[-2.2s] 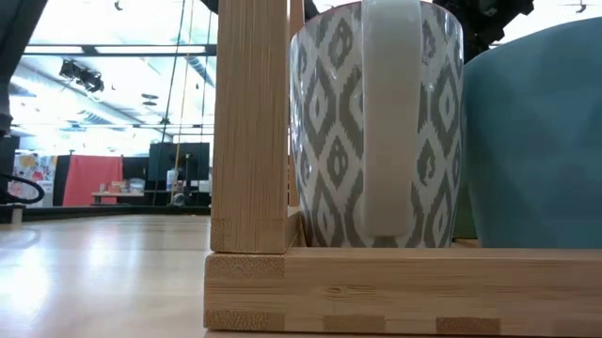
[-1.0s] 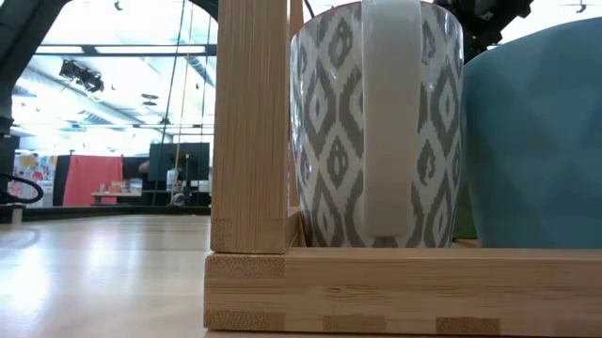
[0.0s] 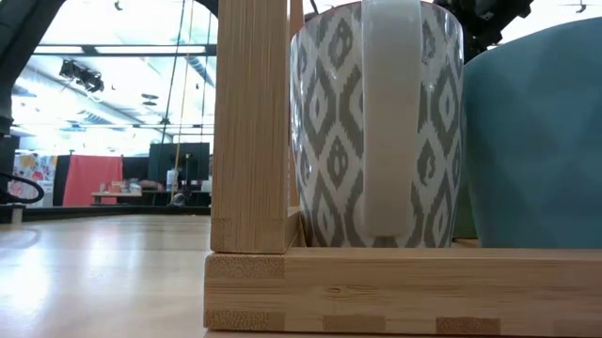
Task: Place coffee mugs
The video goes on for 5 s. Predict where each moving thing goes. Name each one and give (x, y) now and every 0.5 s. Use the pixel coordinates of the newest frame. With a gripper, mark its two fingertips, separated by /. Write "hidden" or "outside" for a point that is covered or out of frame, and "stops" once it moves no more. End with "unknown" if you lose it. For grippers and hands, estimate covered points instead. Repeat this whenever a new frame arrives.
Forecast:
left gripper: (404, 99)/(414, 89) (404, 99)/(414, 89) (404, 99)/(414, 89) (403, 100)/(415, 88) (398, 102)/(420, 86) (383, 99)/(411, 82) (348, 88)/(376, 75) (311, 82)/(339, 74) (271, 89)/(299, 84) stops
right gripper: (431, 99)/(450, 108) (431, 99)/(449, 108) (433, 99)/(444, 105) (435, 99)/(442, 103) (435, 99)/(442, 103) (430, 96)/(438, 101) (418, 89)/(425, 94) (410, 86)/(418, 90) (414, 89)/(421, 94) (394, 91)/(402, 95) (386, 103)/(394, 107)

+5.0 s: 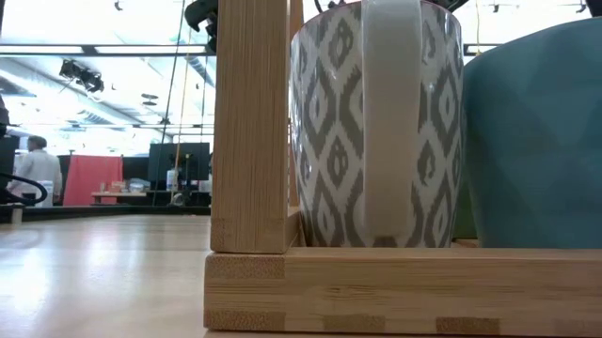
blue and white patterned mug: hidden hidden hidden hidden hidden (487, 34) (579, 26) hidden hidden hidden hidden
right gripper: (386, 103)/(393, 108) (386, 103)/(393, 108) (386, 103)/(393, 108) (390, 97)/(397, 102) (400, 83)/(408, 87) (479, 50)/(490, 54) outside outside outside outside outside

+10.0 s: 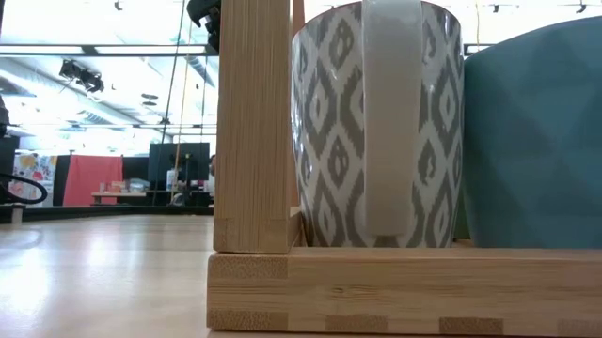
left gripper: (268, 90)/(296, 85) (268, 90)/(296, 85) (263, 90)/(289, 86) (230, 85)/(245, 81) (154, 54)/(160, 52) outside outside outside outside outside outside

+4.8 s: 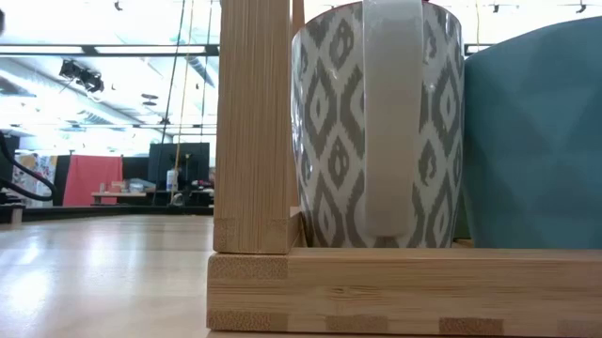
yellow mug: hidden (0, 133) (161, 134) (235, 147) hidden hidden hidden hidden hidden hidden hidden
left gripper: outside (0, 117)/(0, 113) (174, 117)/(187, 113) (255, 138)/(266, 132) (305, 156)/(316, 151) (324, 170)/(335, 165) (322, 174)/(335, 169) (320, 174)/(341, 168) (319, 164)/(343, 159) (318, 154)/(345, 149) (305, 122)/(330, 117)

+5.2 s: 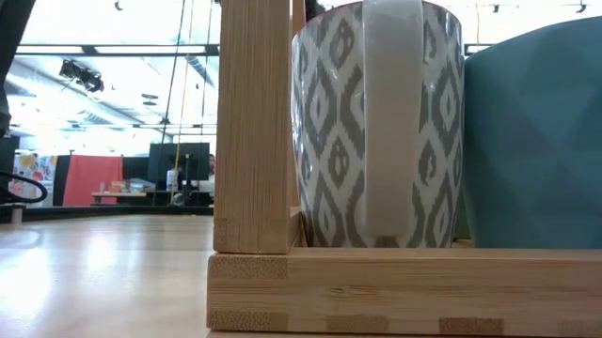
left gripper: (296, 103)/(320, 99) (246, 58)/(259, 54) (199, 23)/(205, 20) (182, 80)/(186, 77) (175, 128)/(181, 126) stops
right gripper: outside outside (336, 75)/(360, 75) (323, 139)/(351, 139) (315, 170)/(343, 170) (317, 174)/(341, 174) (321, 175)/(336, 175) (325, 173)/(332, 173) (330, 158)/(337, 158) (366, 95)/(374, 95) (407, 27)/(416, 27)

